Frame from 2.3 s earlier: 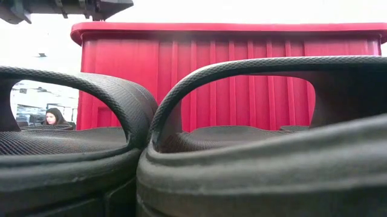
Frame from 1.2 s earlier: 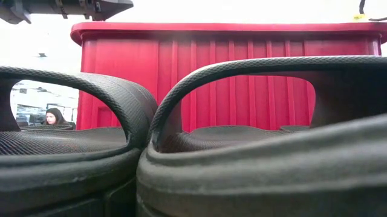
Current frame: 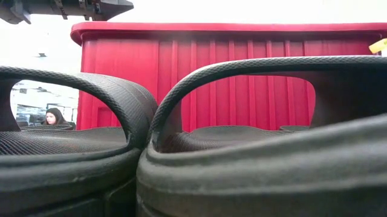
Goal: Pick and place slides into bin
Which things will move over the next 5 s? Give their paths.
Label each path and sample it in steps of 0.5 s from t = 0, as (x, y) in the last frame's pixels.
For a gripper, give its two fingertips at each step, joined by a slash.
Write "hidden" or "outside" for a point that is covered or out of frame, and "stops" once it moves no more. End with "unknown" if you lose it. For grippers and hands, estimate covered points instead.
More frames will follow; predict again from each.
black slide sandal: hidden hidden hidden hidden hidden (355, 6) (283, 4) hidden hidden hidden hidden
left gripper: (134, 7)/(132, 4) (134, 9)/(132, 6) (134, 10)/(132, 7) (134, 11)/(133, 8) (134, 12)/(133, 9) (134, 14)/(133, 11) (134, 16)/(133, 12) (134, 17)/(133, 13) stops
right gripper: outside outside outside outside outside outside (289, 2)/(299, 5) (274, 23)/(283, 25) (258, 43)/(267, 45) (262, 57)/(271, 58) (265, 71)/(274, 72)

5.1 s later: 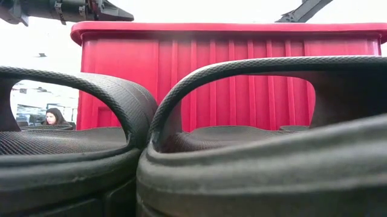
right gripper: (266, 74)/(275, 75) (272, 79)/(281, 81) (277, 83)/(288, 84) (274, 82)/(290, 83) (270, 76)/(289, 77) (266, 70)/(287, 72) (259, 55)/(281, 56) (255, 58)/(275, 59) (254, 67)/(272, 68) (255, 69)/(273, 70) (254, 58)/(272, 59)

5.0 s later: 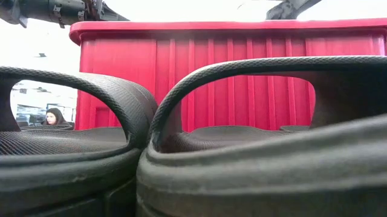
left gripper: (133, 24)/(132, 21) (132, 25)/(131, 22) (132, 25)/(131, 22) (131, 26)/(130, 23) (132, 23)/(130, 20) (133, 18)/(131, 15) (133, 13)/(132, 10) stops
right gripper: (254, 58)/(272, 59) (259, 19)/(266, 22) outside outside outside outside (356, 31)/(363, 36) (367, 27)/(374, 32) outside outside outside

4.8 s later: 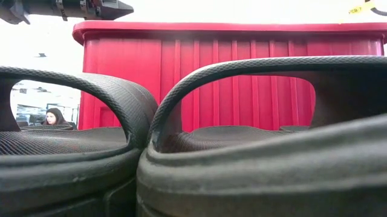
left gripper: (134, 11)/(132, 8) (134, 12)/(133, 9) (134, 13)/(133, 10) (134, 14)/(133, 11) (134, 13)/(133, 10) (134, 13)/(133, 10) (134, 17)/(133, 13) (134, 19)/(133, 15) stops
right gripper: outside outside outside outside outside (256, 12)/(264, 14) (247, 37)/(256, 38) (236, 61)/(245, 62) (237, 75)/(246, 76) (244, 84)/(255, 85) (248, 88)/(261, 89)

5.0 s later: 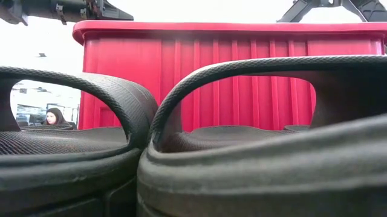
red plastic bin: (234, 89) (234, 89) (234, 89) (234, 89) (234, 89) (234, 89) (239, 88) (246, 87) stops
left gripper: (134, 20)/(133, 17) (134, 20)/(133, 17) (134, 20)/(133, 17) (134, 20)/(133, 17) (134, 20)/(133, 17) (134, 20)/(133, 17) (134, 20)/(133, 17) (134, 20)/(132, 17) (131, 12)/(129, 10) (127, 1)/(125, 0) (131, 10)/(130, 6)
right gripper: (248, 88)/(261, 89) (244, 84)/(261, 85) (240, 79)/(260, 80) (236, 77)/(258, 78) (233, 75)/(255, 76) (230, 73)/(252, 74) (229, 66)/(250, 67) (229, 57)/(248, 58) (245, 41)/(260, 43) (264, 29)/(273, 30) (264, 37)/(273, 39)

